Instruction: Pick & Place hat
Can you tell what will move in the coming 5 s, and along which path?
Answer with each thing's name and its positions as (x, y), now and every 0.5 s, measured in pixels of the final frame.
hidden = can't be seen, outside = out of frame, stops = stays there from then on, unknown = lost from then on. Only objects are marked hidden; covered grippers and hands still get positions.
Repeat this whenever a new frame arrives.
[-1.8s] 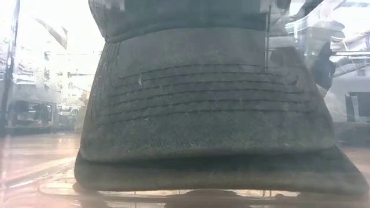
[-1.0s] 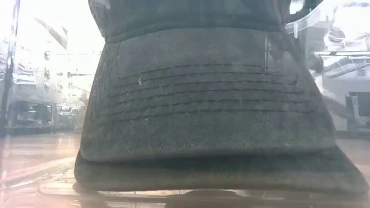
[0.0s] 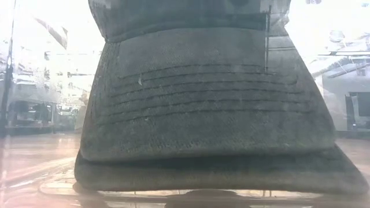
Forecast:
dark grey baseball cap: hidden hidden hidden hidden hidden (198, 10) (188, 20) (190, 22) (199, 36) (196, 67) (195, 70)
dark grey baseball cap: (202, 81) (202, 81) (202, 81) (202, 81) (202, 81) (200, 83) (198, 86) stops

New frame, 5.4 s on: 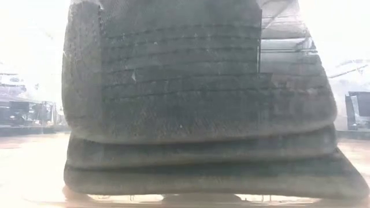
dark grey baseball cap: (194, 70) (196, 69) (204, 66) (212, 61) (210, 61) (206, 62) (205, 62) (201, 61) (193, 51) (185, 38) (185, 38)
dark grey baseball cap: (197, 86) (197, 86) (204, 84) (210, 82) (207, 83) (205, 83) (205, 83) (196, 100) (187, 118) (185, 121) (185, 121)
dark grey baseball cap: (209, 113) (209, 113) (212, 112) (216, 110) (213, 109) (211, 109) (211, 109) (197, 137) hidden hidden hidden

